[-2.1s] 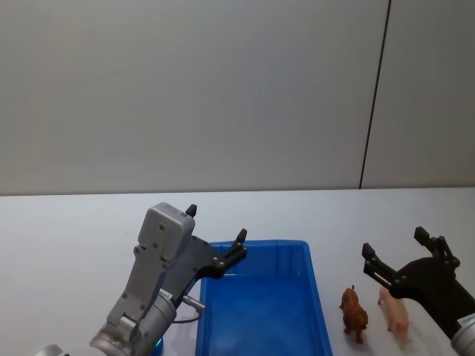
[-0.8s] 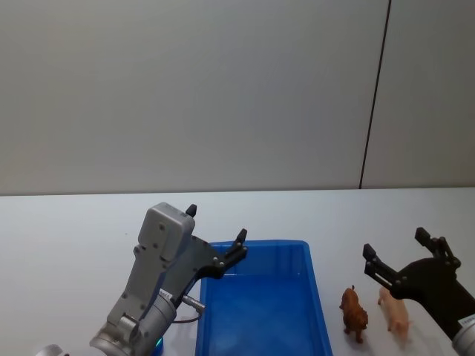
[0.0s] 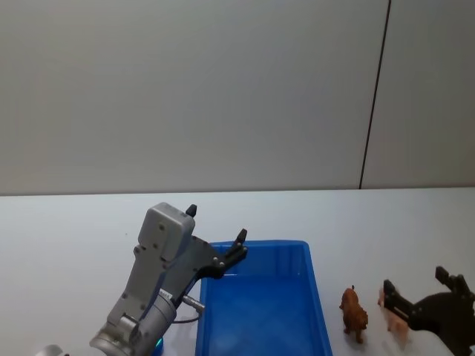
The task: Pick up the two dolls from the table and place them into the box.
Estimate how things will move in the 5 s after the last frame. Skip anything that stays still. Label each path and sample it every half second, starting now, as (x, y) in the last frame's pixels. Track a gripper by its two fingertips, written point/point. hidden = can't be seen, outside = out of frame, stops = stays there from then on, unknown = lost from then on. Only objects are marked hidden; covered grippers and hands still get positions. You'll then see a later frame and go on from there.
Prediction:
pink toy pig: (394, 310) (394, 310) (394, 310) (390, 308) (390, 291) (370, 266) (326, 254) (273, 310) (250, 348) stops
robot's right gripper: (387, 287)/(436, 274) (383, 306)/(430, 294) (377, 319)/(415, 309) (386, 321)/(404, 316) (392, 305)/(408, 300) (371, 279)/(387, 274) (325, 269)/(340, 261) (268, 276)/(292, 259) (258, 279)/(295, 255) (287, 277)/(328, 256) (324, 290)/(367, 270)

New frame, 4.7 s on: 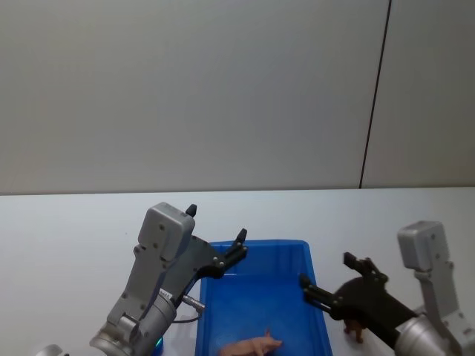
pink toy pig: (249, 348) (249, 348) (249, 348) (249, 348) (249, 348) (249, 348) (249, 348) (242, 344) (237, 341) stops
brown toy lion: (354, 313) (354, 313) (354, 313) (354, 313) (352, 309) (343, 288) (313, 256) (296, 305) (283, 343) stops
robot's left gripper: (193, 207)/(241, 230) (193, 207)/(241, 230) (193, 207)/(241, 230) (193, 207)/(241, 230) (193, 207)/(241, 230) (193, 207)/(241, 230) (193, 207)/(241, 230) (193, 207)/(241, 230) (193, 207)/(241, 230) (193, 207)/(241, 230) (182, 213)/(230, 236)
robot's right gripper: (303, 280)/(345, 260) (333, 296)/(377, 276) (340, 311)/(383, 291) (336, 319)/(371, 301) (341, 316)/(358, 307) (337, 293)/(354, 283) (304, 264)/(321, 253) (265, 267)/(296, 245) (286, 271)/(328, 246) (331, 270)/(377, 251) (348, 270)/(395, 252)

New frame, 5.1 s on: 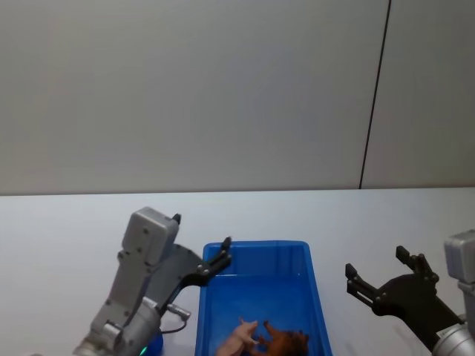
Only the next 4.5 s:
round blue toy: (148, 342) (148, 342) (148, 342) (148, 342) (148, 341) (144, 335) (151, 311) (187, 263) (235, 314) (222, 313)
robot's left gripper: (174, 218)/(223, 239) (136, 250)/(185, 267) (120, 287)/(169, 302) (122, 318)/(168, 332) (129, 330)/(156, 338) (132, 325)/(144, 328) (143, 302)/(151, 305) (181, 255)/(185, 257) (224, 219)/(246, 232) (233, 204)/(274, 232)

